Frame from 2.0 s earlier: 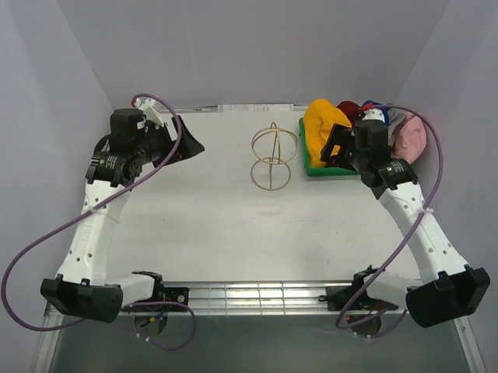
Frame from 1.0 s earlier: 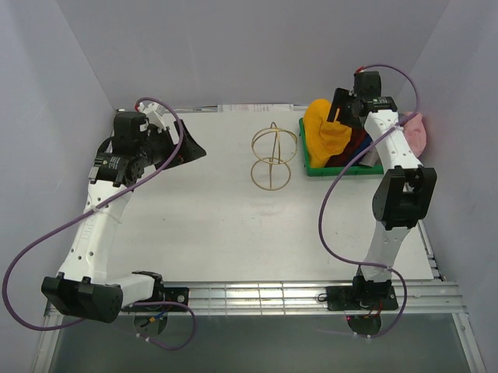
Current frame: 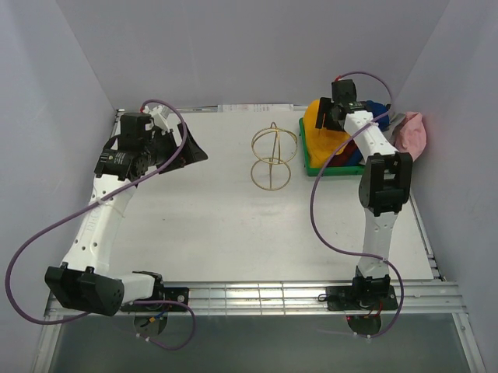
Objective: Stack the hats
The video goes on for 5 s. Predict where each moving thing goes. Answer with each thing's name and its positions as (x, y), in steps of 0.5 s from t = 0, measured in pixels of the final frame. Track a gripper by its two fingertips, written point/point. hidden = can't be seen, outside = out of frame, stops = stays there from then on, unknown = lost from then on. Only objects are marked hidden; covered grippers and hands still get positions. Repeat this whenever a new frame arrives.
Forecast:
yellow bucket hat: (326, 132) (326, 132) (325, 130) (334, 104) (336, 91) (313, 117) (302, 126) (296, 130) (294, 129) (293, 126) (290, 129)
robot's left gripper: (184, 163)/(206, 156) (186, 165)/(207, 157) (188, 164)/(208, 156) (196, 160)/(213, 151) (202, 145)/(218, 136) (208, 137)/(221, 128) (211, 140)/(224, 131) (213, 141)/(226, 133) stops
robot's right gripper: (321, 127)/(338, 130) (326, 124)/(335, 125) (331, 118)/(331, 118) (346, 85)/(346, 85) (349, 69)/(349, 69) (320, 102)/(320, 102) (307, 105)/(307, 105) (295, 109)/(295, 109) (293, 107)/(293, 107) (292, 104)/(292, 104) (291, 102)/(291, 102)

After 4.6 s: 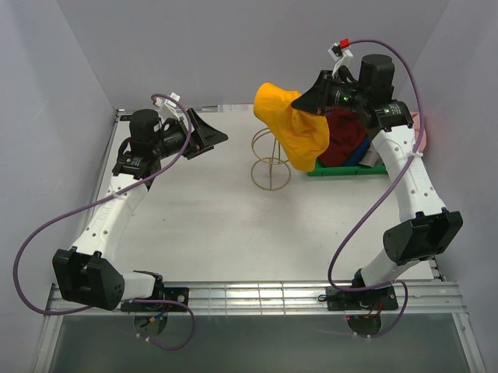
yellow bucket hat: (293, 125) (289, 130) (285, 135) (279, 144) (278, 148) (278, 152) (275, 153) (274, 153) stops
robot's left gripper: (214, 145)/(227, 136) (214, 145)/(227, 136) (216, 148)/(228, 138) (219, 151)/(232, 140) (230, 153)/(243, 141) (235, 146)/(247, 134) (242, 145)/(246, 140) (244, 143)/(244, 143) (242, 153)/(242, 153) (241, 156)/(241, 156) (240, 158)/(240, 158)
robot's right gripper: (292, 103)/(292, 103) (292, 102)/(292, 102) (290, 108)/(290, 108) (273, 116)/(273, 116) (266, 120)/(268, 119) (264, 123)/(269, 122) (264, 120)/(270, 119) (267, 120)/(274, 119) (271, 119)/(283, 117) (278, 133)/(290, 131) (274, 143)/(287, 140)

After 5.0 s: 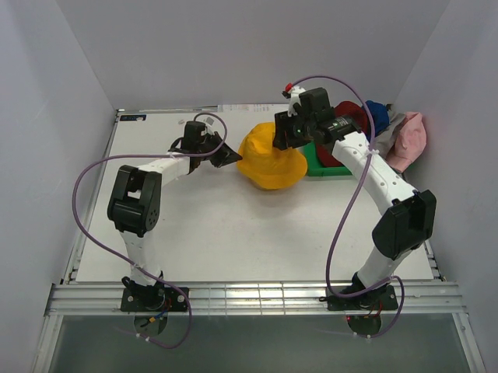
dark red bucket hat: (342, 134) (342, 134) (342, 134) (342, 134) (342, 134) (342, 134) (342, 134) (339, 133) (351, 112) (338, 81) (327, 84)
robot's left gripper: (240, 158)/(240, 158) (239, 153)/(241, 151) (230, 154)/(240, 146) (220, 140)/(230, 130) (216, 139)/(227, 129) (212, 145)/(223, 136) (211, 149)/(223, 140) (211, 140)/(223, 133) (217, 129)/(226, 124) (225, 115)/(233, 107) (256, 110)/(263, 101)
robot's right gripper: (274, 144)/(287, 140) (277, 141)/(290, 137) (287, 137)/(300, 134) (339, 113)/(351, 116) (362, 120)/(371, 123) (358, 127)/(369, 130) (357, 128)/(366, 131) (359, 132)/(359, 132) (362, 96)/(362, 96) (359, 59)/(359, 59) (347, 58)/(347, 58)

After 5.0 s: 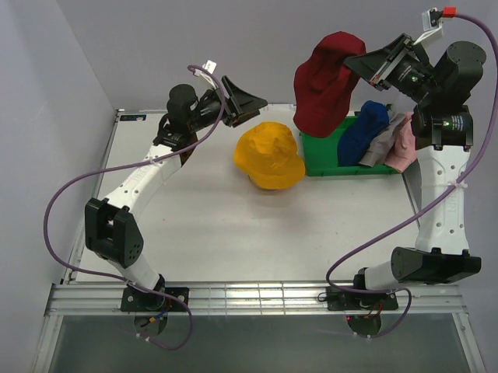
dark red bucket hat: (326, 85) (316, 95) (310, 101) (310, 108) (309, 114) (308, 116) (301, 121) (285, 129) (277, 135) (268, 141) (265, 145)
robot's left gripper: (258, 110)/(265, 101) (283, 110)/(288, 100) (286, 101)/(289, 93) (287, 102)/(287, 101) (286, 106)/(286, 106) (287, 107)/(287, 107) (285, 109)/(285, 109) (267, 117)/(267, 117) (249, 121)/(249, 121) (243, 132)/(243, 132) (239, 137)/(239, 137)
robot's right gripper: (346, 59)/(346, 59) (331, 70)/(331, 70) (327, 72)/(327, 72) (326, 82)/(326, 82) (325, 90)/(325, 90) (323, 93)/(323, 93) (320, 96)/(320, 96) (298, 110)/(298, 110) (288, 116)/(288, 116) (288, 123)/(288, 123) (283, 127)/(285, 127)

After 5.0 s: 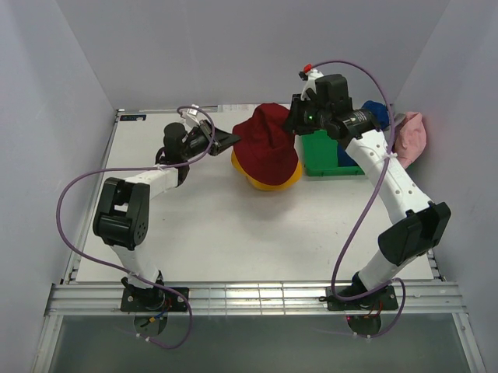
dark red bucket hat: (265, 145) (265, 148) (265, 149) (265, 150) (265, 150) (264, 150) (264, 152) (264, 155) stops
robot's left gripper: (239, 137)/(239, 137) (236, 143)/(236, 143) (236, 144)/(236, 144) (236, 148)/(236, 147) (236, 149)/(236, 148) (236, 149)/(236, 148) (236, 150)/(236, 150) (235, 153)/(235, 153) (234, 158)/(235, 158) (230, 159)/(232, 157) (228, 158)/(229, 154)
robot's right gripper: (283, 127)/(285, 126) (276, 128)/(283, 127) (295, 130)/(305, 132) (299, 148)/(305, 152) (296, 153)/(302, 158) (296, 153)/(298, 155) (296, 156)/(296, 156) (297, 159)/(297, 159) (297, 161)/(297, 161) stops

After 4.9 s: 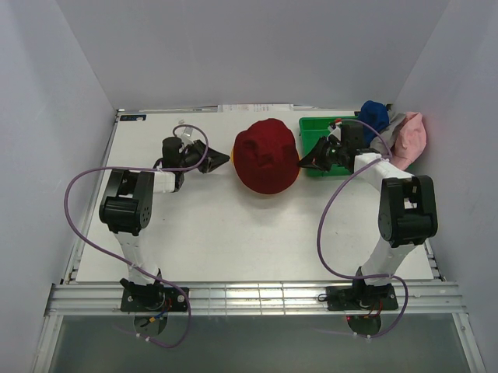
robot's left gripper: (228, 159)/(229, 157) (227, 145)/(230, 138) (229, 143)/(232, 136) (230, 138)/(232, 132) (229, 137)/(232, 131) (232, 136)/(234, 131) (233, 137)/(235, 132) (235, 139)/(236, 136) (235, 138)/(235, 138) (235, 145)/(235, 145) (234, 151)/(234, 151)
robot's right gripper: (299, 164)/(299, 164) (298, 153)/(298, 153) (296, 154)/(296, 154) stops

